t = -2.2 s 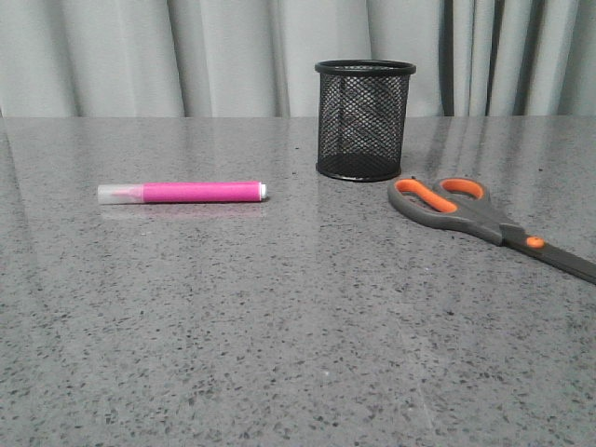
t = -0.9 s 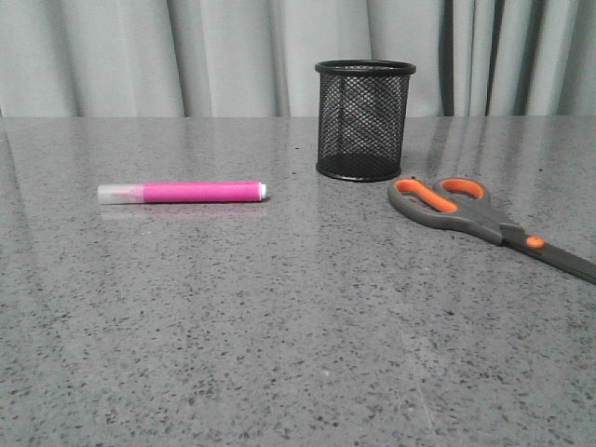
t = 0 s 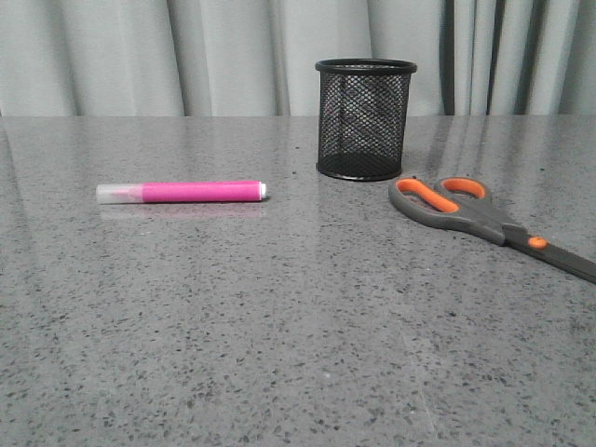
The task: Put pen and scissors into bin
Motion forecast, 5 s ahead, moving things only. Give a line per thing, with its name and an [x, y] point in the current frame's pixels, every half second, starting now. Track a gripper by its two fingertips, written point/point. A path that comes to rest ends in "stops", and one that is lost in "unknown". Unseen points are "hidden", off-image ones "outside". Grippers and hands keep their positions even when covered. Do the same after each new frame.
pink marker pen: [182, 193] [182, 193] [182, 193] [182, 193] [182, 193] [182, 193] [199, 177] [284, 98] [369, 19] [389, 34] [376, 80]
robot's left gripper: outside outside outside outside [139, 76]/[140, 87] [206, 187]/[200, 207] [207, 198]/[204, 209] [277, 68]/[279, 70] outside [426, 19]/[434, 18] [413, 13]/[449, 12]

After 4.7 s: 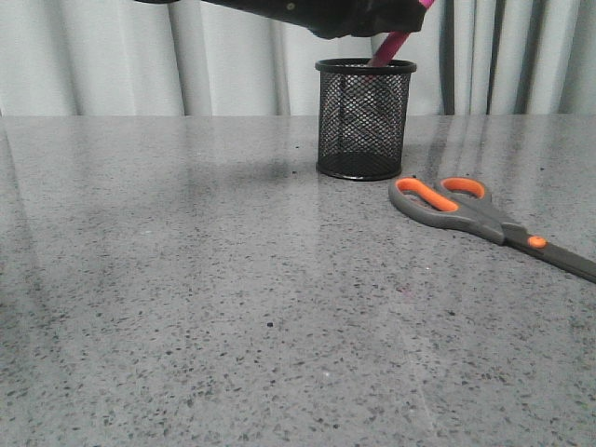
pink marker pen: [387, 52] [369, 99] stops
grey and orange scissors: [484, 222] [484, 222] [484, 222] [484, 222] [484, 222] [484, 222] [483, 222] [479, 209] [475, 140] [501, 7] [388, 7]
robot's left gripper: [428, 17]/[439, 16] outside outside outside outside stops
robot's right gripper: outside outside outside outside [481, 169]/[520, 161] [479, 237]/[516, 213] [460, 241]/[499, 219] [466, 245]/[495, 230] [466, 163]/[486, 157] outside outside

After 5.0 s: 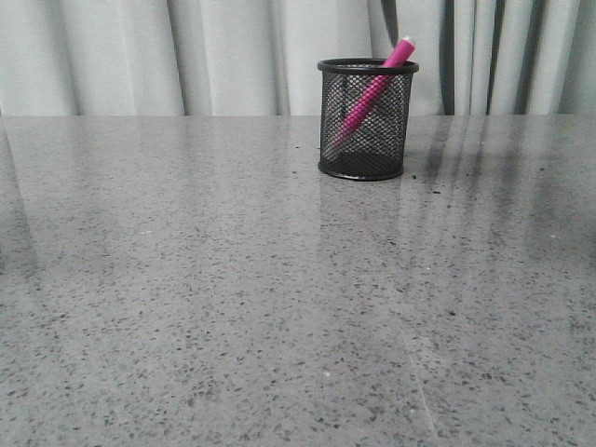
grey and orange scissors: [388, 7] [353, 28] [353, 54] [350, 66] stops
robot's right gripper: outside [332, 6]/[353, 4] [338, 44]/[359, 40] [334, 38]/[368, 33] outside outside stops

